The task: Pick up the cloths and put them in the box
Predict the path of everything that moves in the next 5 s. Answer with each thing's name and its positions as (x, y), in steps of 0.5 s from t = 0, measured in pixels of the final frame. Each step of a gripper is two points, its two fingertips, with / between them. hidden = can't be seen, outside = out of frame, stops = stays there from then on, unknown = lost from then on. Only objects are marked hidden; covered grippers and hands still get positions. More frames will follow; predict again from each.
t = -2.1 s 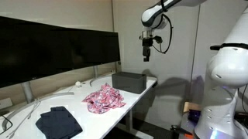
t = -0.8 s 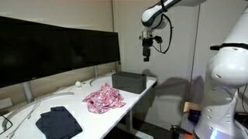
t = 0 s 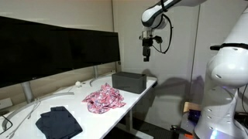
gripper: (148, 62)/(145, 62) (144, 61)/(142, 62) (124, 60)/(121, 63) (115, 66)/(110, 69) (111, 67)/(106, 71) (106, 79)/(100, 84) (105, 87)/(99, 94) (106, 95)/(101, 103) (107, 98)/(105, 103) (106, 97)/(105, 99) (106, 97)/(106, 98)

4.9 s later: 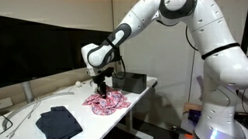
pink floral cloth: (107, 102) (107, 100) (109, 92) (111, 83) (112, 74) (107, 63) (108, 55) (116, 50) (121, 52) (124, 59) (124, 65)
gripper: (106, 97)/(106, 98) (106, 93)/(105, 94) (107, 82)/(107, 83) (110, 68)/(110, 69) (111, 52)/(110, 52) (108, 40)/(107, 40) (109, 34)/(109, 34) (117, 29)/(116, 29) (122, 33)/(121, 33) (125, 40)/(124, 40) (125, 50)/(124, 50)

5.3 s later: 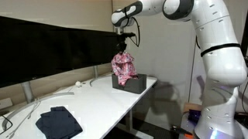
pink floral cloth: (124, 69) (125, 74) (126, 79) stops
gripper: (123, 55)/(122, 55) (124, 66)/(123, 67) (132, 80)/(132, 81) (135, 85)/(134, 86) (131, 76)/(128, 78) (126, 60)/(120, 63) (114, 53)/(108, 55) (104, 57)/(97, 60) (105, 62)/(99, 65) (99, 80)/(92, 87) (85, 94)/(74, 104)

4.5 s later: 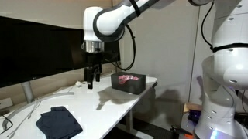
gripper: (98, 81)/(91, 88) (83, 94)/(73, 104) (65, 98)/(49, 109) (58, 105)/(40, 117) (58, 112)/(40, 125) (61, 117)/(45, 131) (60, 121)/(48, 131) (56, 126)/(53, 129) (55, 126)/(54, 127) (55, 123)/(54, 124) (52, 116)/(51, 117)

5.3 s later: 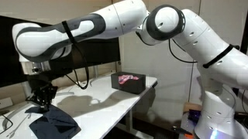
folded navy cloth: (54, 123) (52, 114) (51, 101) (53, 86) (56, 79) (62, 73) (74, 62) (93, 50) (107, 47) (115, 50) (120, 55)
gripper: (50, 110)/(49, 111) (46, 98)/(45, 98) (44, 82)/(43, 82) (46, 66)/(45, 66) (51, 57)/(50, 57) (53, 61)/(52, 61) (70, 47)/(69, 47) (93, 35)/(92, 35) (106, 34)/(106, 34) (114, 38)/(113, 39) (118, 44)/(118, 44)

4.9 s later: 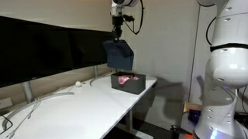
folded navy cloth: (120, 54) (121, 60) (122, 62) (122, 63) (122, 65) (124, 66) (126, 68) (127, 69) (126, 69) (128, 71) (128, 72)
gripper: (118, 43)/(117, 43) (119, 49)/(118, 49) (120, 51)/(119, 51) (119, 53)/(119, 53) (119, 55)/(119, 55) (122, 58)/(122, 58) (128, 60)/(128, 60) (122, 61)/(122, 62) (123, 62)/(123, 62) (126, 65)/(126, 65) (126, 67)/(126, 67)

